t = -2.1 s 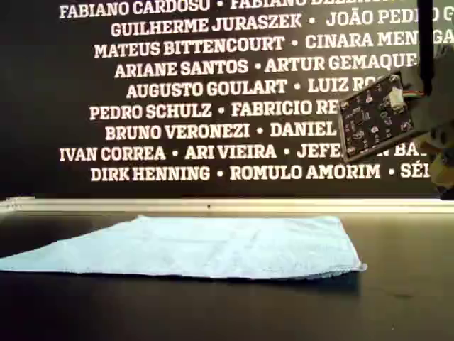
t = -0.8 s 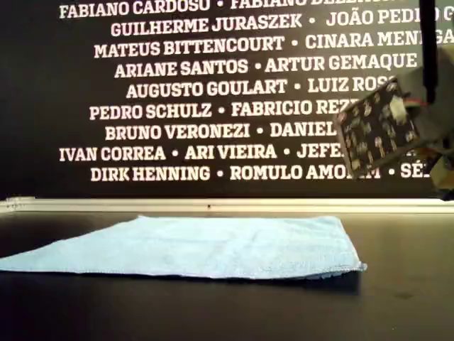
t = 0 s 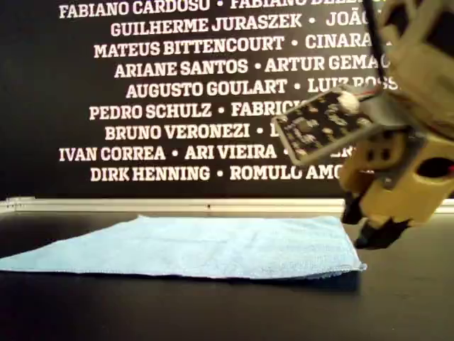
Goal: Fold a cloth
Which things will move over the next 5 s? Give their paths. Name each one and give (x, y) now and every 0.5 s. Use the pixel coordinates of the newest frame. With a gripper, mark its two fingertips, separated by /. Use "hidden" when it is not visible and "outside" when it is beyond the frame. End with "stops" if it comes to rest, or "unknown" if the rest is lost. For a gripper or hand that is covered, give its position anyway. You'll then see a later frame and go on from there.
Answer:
left gripper: outside outside outside (18, 259)/(33, 238) outside outside outside (6, 259)/(29, 243) outside outside outside
right gripper: (358, 246)/(345, 222) (357, 274)/(339, 237) (345, 276)/(328, 242) (333, 279)/(317, 247) (328, 280)/(313, 249) (328, 280)/(313, 249) (328, 280)/(313, 249) (330, 278)/(316, 250) (334, 271)/(323, 252) (339, 265)/(331, 254) (332, 244)/(326, 239)

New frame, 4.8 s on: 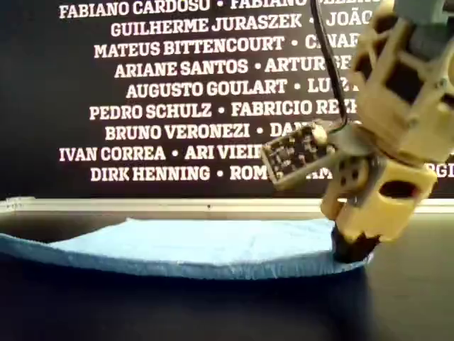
light blue cloth: (201, 249) (201, 242) (208, 233) (217, 223) (219, 218) (221, 220) (216, 229) stops
left gripper: outside (51, 204)/(57, 200) (78, 202)/(84, 198) (112, 199)/(117, 195) (119, 195)/(122, 192) (120, 204)/(123, 201) (122, 206)/(127, 191) (61, 99)/(66, 88) (16, 18)/(18, 13) outside outside
right gripper: (341, 261)/(336, 255) (318, 218)/(312, 215) (310, 197)/(304, 195) (306, 181)/(301, 179) (316, 179)/(311, 177) (318, 186)/(313, 184) (320, 191)/(311, 182) outside outside outside outside

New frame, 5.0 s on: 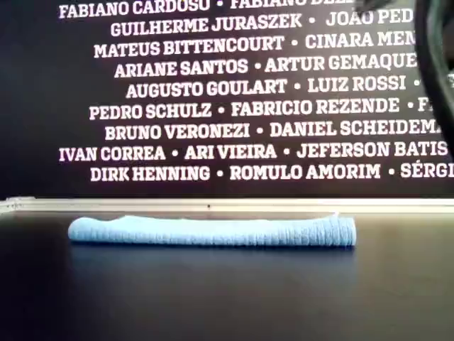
left gripper: outside outside outside (51, 224)/(72, 190) (63, 231)/(80, 197) (78, 239)/(91, 207) (85, 242)/(97, 210) (87, 237)/(95, 221) (90, 235)/(96, 226) (92, 237)/(100, 223) (95, 240)/(105, 219)
right gripper: outside (421, 157)/(416, 152) (386, 191)/(380, 186) (350, 224)/(345, 219) (341, 237)/(334, 224) (338, 244)/(330, 221) (334, 240)/(326, 214) (332, 235)/(326, 221) (333, 235)/(327, 226) (333, 235)/(327, 224) (334, 235)/(327, 221)

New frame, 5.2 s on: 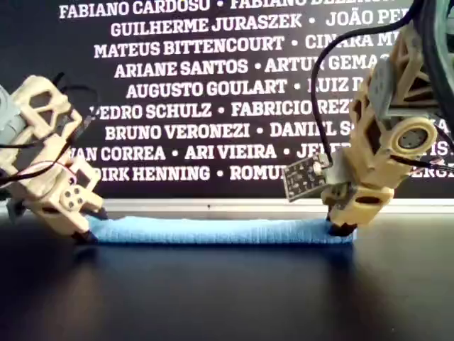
light blue cloth: (214, 231) (215, 231) (216, 231) (213, 231) (200, 233) (191, 232) (177, 235) (174, 245) (182, 252) stops
left gripper: (96, 241)/(107, 218) (100, 240)/(111, 220) (105, 239)/(114, 221) (102, 238)/(107, 228) (75, 239)/(81, 236) (53, 241)/(59, 238) (22, 239)/(28, 236) (7, 244)/(21, 224) outside outside outside
right gripper: (334, 235)/(327, 220) (334, 235)/(328, 224) (335, 235)/(330, 227) (335, 238)/(331, 231) (336, 244)/(331, 237) (339, 226)/(334, 221) (334, 228)/(328, 223) (337, 229)/(329, 217) (346, 206)/(336, 188) (356, 138)/(352, 101) (360, 207)/(353, 175)

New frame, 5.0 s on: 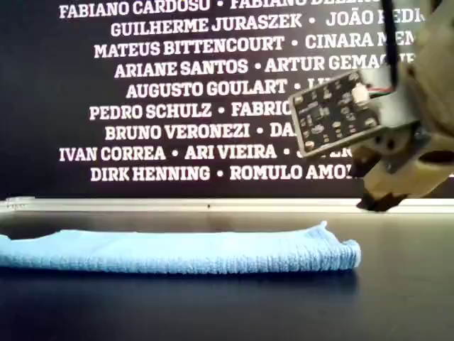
light blue cloth: (182, 252) (182, 252) (182, 252) (182, 251) (187, 246) (193, 240) (162, 237) (132, 234) (101, 232) (100, 243) (104, 248)
right gripper: (360, 207)/(353, 175) (352, 230)/(344, 201) (345, 253)/(336, 226) (340, 266)/(337, 249) (327, 226)/(323, 216) (315, 187)/(309, 183) (222, 181)/(218, 177) (130, 176)/(126, 171) (38, 170)/(35, 166) (39, 201)/(39, 193) (65, 191)/(70, 171)

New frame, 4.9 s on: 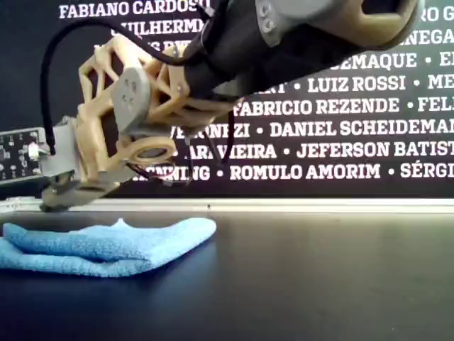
right gripper: (43, 209)/(50, 187) (155, 121)/(151, 107) outside outside outside outside outside outside outside outside outside

